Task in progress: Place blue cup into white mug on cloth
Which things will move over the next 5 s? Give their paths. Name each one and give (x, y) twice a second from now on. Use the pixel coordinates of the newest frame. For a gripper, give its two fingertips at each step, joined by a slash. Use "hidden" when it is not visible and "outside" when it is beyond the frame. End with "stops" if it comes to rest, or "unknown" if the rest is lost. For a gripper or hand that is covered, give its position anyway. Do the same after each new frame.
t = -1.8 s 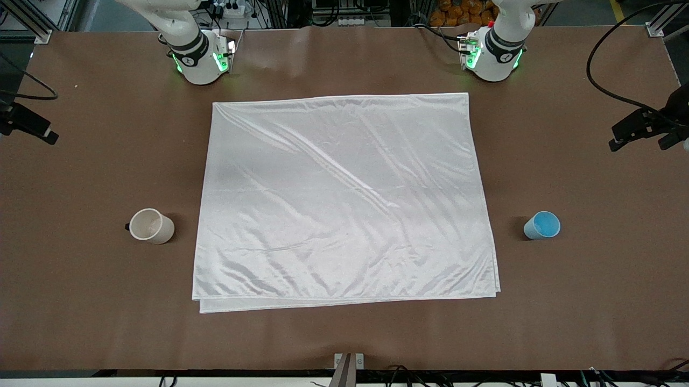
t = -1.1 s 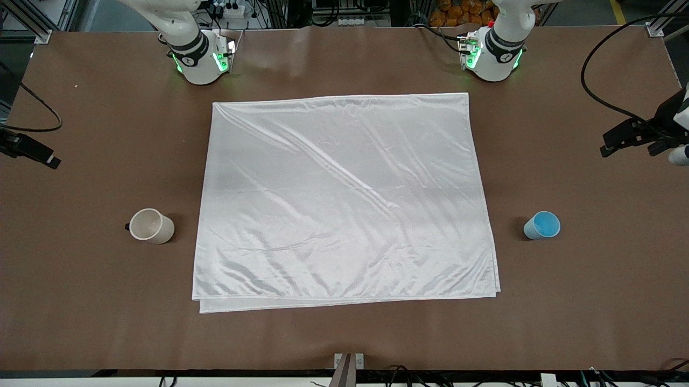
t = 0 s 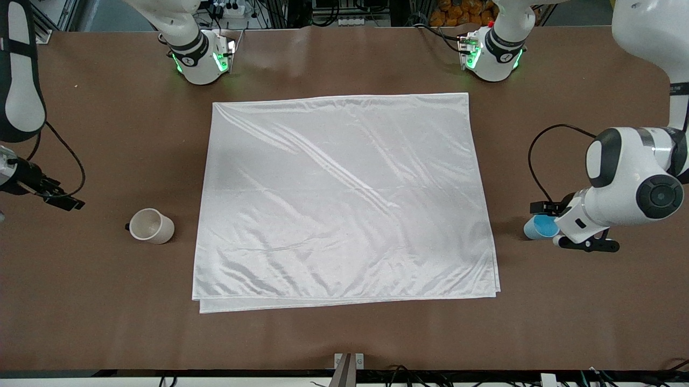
white mug: (152, 226) (152, 226) (152, 226) (152, 225) (152, 224) (154, 225) (180, 216) (233, 206) (292, 199) (314, 196) (337, 193)
robot's left gripper: (535, 212)/(569, 214) (526, 218)/(558, 220) (520, 223)/(551, 226) (527, 227)/(537, 227) (534, 230)/(535, 230) (519, 235)/(520, 235) (500, 228)/(501, 228) (509, 228)/(510, 228) (515, 229)/(517, 229) (509, 229)/(510, 229) (481, 222)/(482, 221)
robot's right gripper: (58, 186)/(80, 205) (82, 197)/(96, 221) (106, 208)/(113, 233) (121, 215)/(126, 236) (125, 226)/(126, 232) (127, 228)/(128, 233) (153, 220)/(155, 226) (205, 208)/(206, 214) (264, 199)/(265, 205) (295, 197)/(296, 203) (312, 191)/(313, 197)

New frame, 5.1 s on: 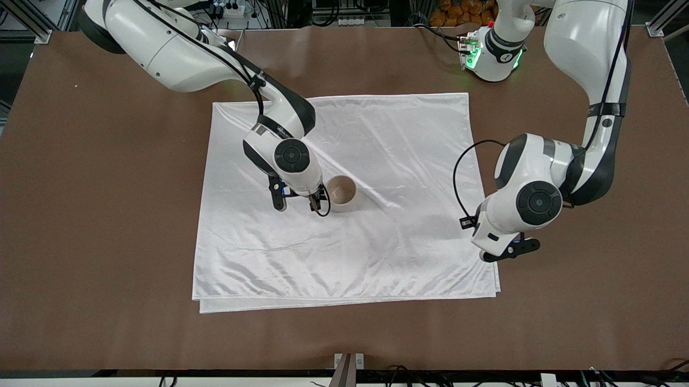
blue cup: hidden hidden hidden hidden hidden (375, 181) (363, 178) (356, 179) (352, 180) stops
robot's left gripper: (476, 221)/(477, 220) (452, 216)/(453, 216) (432, 209)/(433, 208) (408, 198)/(409, 198) (381, 188)/(383, 188) (361, 184)/(362, 184) (346, 181)/(347, 181) (339, 186)/(340, 185) (332, 182)/(333, 182) (333, 182)/(334, 181) (339, 187)/(340, 187)
robot's right gripper: (314, 192)/(315, 197) (317, 193)/(318, 198) (315, 190)/(318, 206) (305, 186)/(310, 215) (272, 186)/(282, 216) (217, 187)/(234, 217) (145, 168)/(169, 194) (89, 156)/(119, 176) (51, 150)/(83, 165) (33, 149)/(70, 160) (25, 153)/(63, 165)

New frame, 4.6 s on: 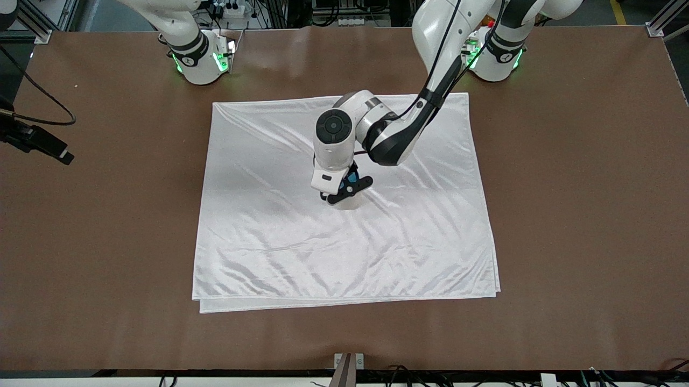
robot's left gripper: (334, 183)/(335, 183) (339, 188)/(340, 188) (341, 189)/(342, 189) (336, 193)/(349, 187) (330, 194)/(356, 182) (344, 205)/(372, 190) (394, 224)/(424, 208) (441, 234)/(473, 217) (520, 235)/(554, 222) (598, 188)/(635, 177) (623, 133)/(666, 126)
robot's right gripper: (33, 149)/(69, 161) (24, 156)/(63, 167) (30, 156)/(70, 167) (28, 157)/(70, 165) (33, 158)/(79, 164) (28, 158)/(74, 164) (27, 158)/(72, 164) (26, 158)/(71, 165) (29, 159)/(73, 166) (35, 158)/(78, 164) (41, 154)/(83, 160)

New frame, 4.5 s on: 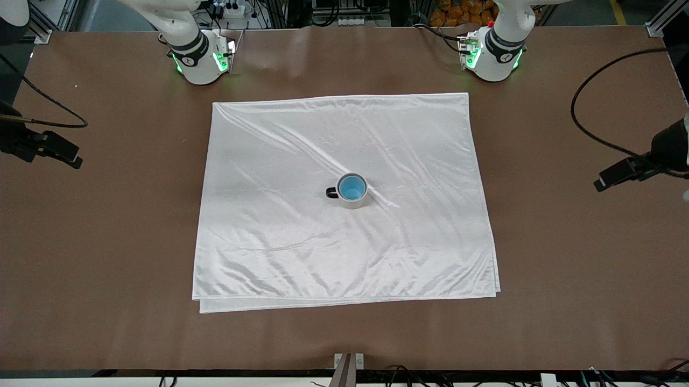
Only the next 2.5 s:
robot's left gripper: (598, 188)/(635, 177) (623, 133)/(666, 126) (617, 131)/(663, 128) (601, 135)/(647, 135) stops

